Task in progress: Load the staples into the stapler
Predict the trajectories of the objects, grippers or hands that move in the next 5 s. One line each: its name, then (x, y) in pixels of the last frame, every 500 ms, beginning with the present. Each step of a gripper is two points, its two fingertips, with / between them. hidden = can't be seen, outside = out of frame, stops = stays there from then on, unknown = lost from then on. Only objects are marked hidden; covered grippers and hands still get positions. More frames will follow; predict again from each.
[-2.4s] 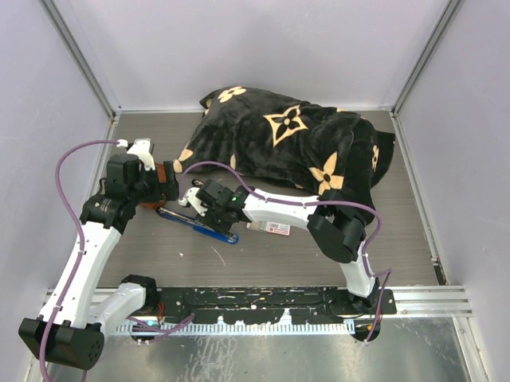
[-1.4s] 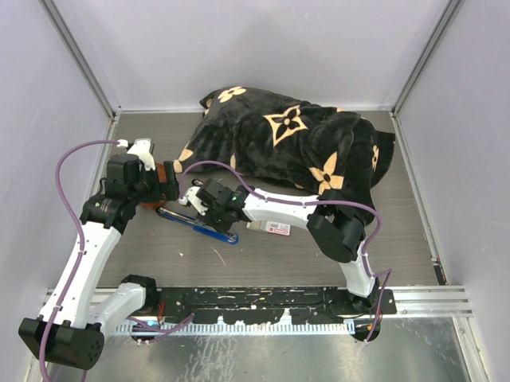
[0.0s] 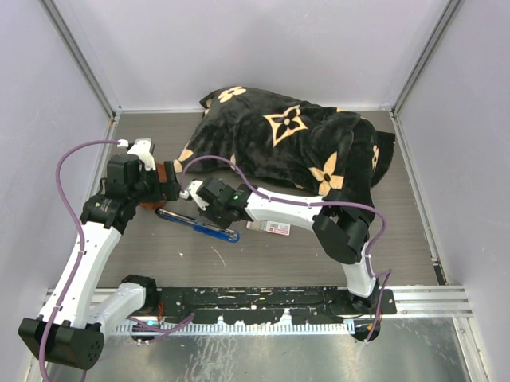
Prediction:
robot's right gripper: (220, 222)/(221, 220) (235, 220)/(236, 218) (262, 235)/(263, 233) (269, 233)/(271, 231) (273, 225)/(275, 223) (271, 227)/(274, 223) (271, 217)/(275, 215) (268, 222)/(270, 220) (270, 222)/(272, 221) (271, 223)/(273, 222) (274, 222)/(278, 219)

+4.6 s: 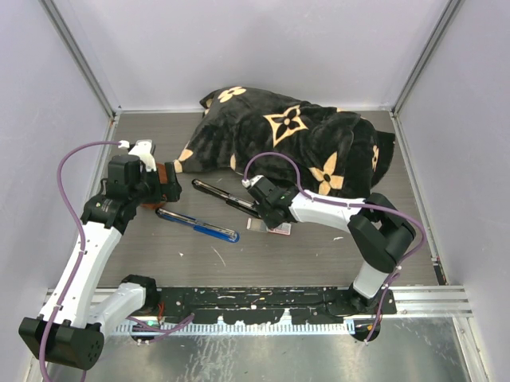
silver staple strip: (264, 226) (269, 226) (278, 225) (280, 225) (280, 225) (280, 225) (280, 225) (280, 225) (280, 226) (280, 227) (269, 212)
robot's left gripper: (151, 189)/(180, 188) (151, 189)/(180, 188) (151, 189)/(180, 188) (151, 189)/(180, 188) (151, 189)/(180, 188) (166, 187)/(192, 183) (182, 190)/(204, 185) (183, 193)/(206, 188) (182, 193)/(206, 189) (182, 194)/(206, 189) (206, 203)/(226, 199)
robot's right gripper: (271, 223)/(273, 222) (275, 220)/(280, 217) (283, 219)/(288, 219) (282, 221)/(287, 221) (284, 223)/(284, 223) (276, 209)/(276, 209) (278, 214)/(289, 215) (277, 218)/(288, 217) (277, 220)/(285, 220) (278, 220)/(282, 220) (269, 203)/(273, 204)

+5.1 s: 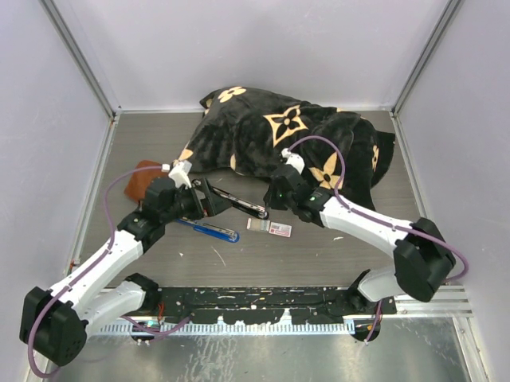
silver staple strip: (266, 208) (241, 190) (238, 186) (237, 183) (237, 183) (237, 184) (237, 191) hidden hidden hidden hidden
robot's left gripper: (211, 207)/(231, 202) (225, 197)/(237, 194) (236, 195)/(242, 192) (241, 192)/(244, 190) (243, 186)/(244, 185) (243, 187)/(244, 187) (242, 191)/(243, 191) (244, 227)/(246, 231) (245, 236)/(246, 240) (244, 245)/(245, 251) (244, 248)/(244, 256)
robot's right gripper: (266, 199)/(269, 200) (242, 181)/(245, 182) (237, 177)/(239, 177) (236, 175)/(237, 175) (235, 176)/(236, 176) (235, 176)/(236, 176) (245, 173)/(255, 173) (256, 194)/(265, 193) (247, 232)/(254, 232) (260, 243)/(265, 231) (255, 243)/(257, 227)

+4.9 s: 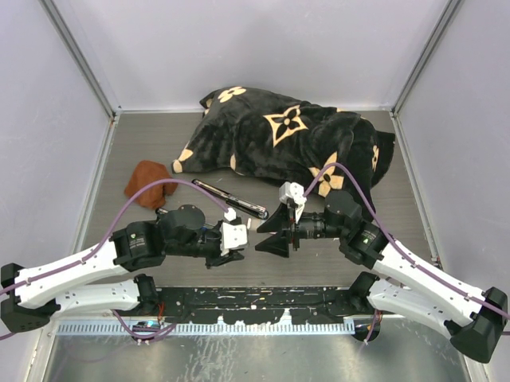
silver staple strip: hidden hidden (270, 294) (270, 294) hidden hidden hidden (256, 251) (243, 247) (241, 251) (242, 252)
robot's left gripper: (244, 250)/(245, 257) (226, 211)/(235, 227) (209, 196)/(228, 208) (208, 195)/(227, 207) (207, 196)/(227, 208) (206, 195)/(227, 207) (205, 194)/(226, 207) (213, 205)/(232, 213) (227, 225)/(237, 233) (236, 238)/(238, 244) (240, 240)/(240, 243)
robot's right gripper: (255, 245)/(257, 229) (258, 243)/(265, 235) (270, 287)/(278, 282) (269, 288)/(277, 282) (263, 294)/(272, 286) (266, 295)/(273, 290) (267, 294)/(270, 291) (257, 255)/(260, 253) (246, 249)/(247, 248) (245, 252)/(245, 251) (243, 251)/(243, 250)

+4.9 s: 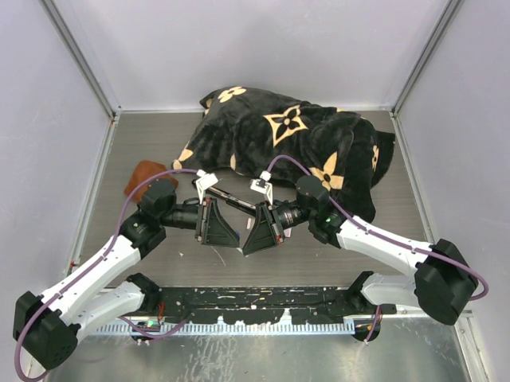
silver staple strip: (241, 251) (242, 252) (243, 252) (244, 251) (245, 247) (245, 225) (243, 223) (242, 222) (241, 222) hidden (236, 224)
robot's left gripper: (239, 239)/(240, 243) (241, 244)/(241, 246) (241, 245)/(241, 246) (241, 246)/(241, 247) (242, 240)/(242, 241) (239, 222)/(241, 221) (237, 220)/(238, 218) (236, 220)/(237, 218) (237, 220)/(237, 218) (236, 220)/(237, 218) (234, 221)/(237, 210)
robot's right gripper: (244, 251)/(243, 250) (243, 251)/(243, 250) (243, 250)/(243, 249) (244, 248)/(244, 245) (254, 232)/(255, 227) (257, 228)/(261, 218) (247, 227)/(250, 217) (242, 226)/(244, 218) (239, 225)/(240, 220) (237, 223)/(237, 221) (236, 225)/(236, 223)

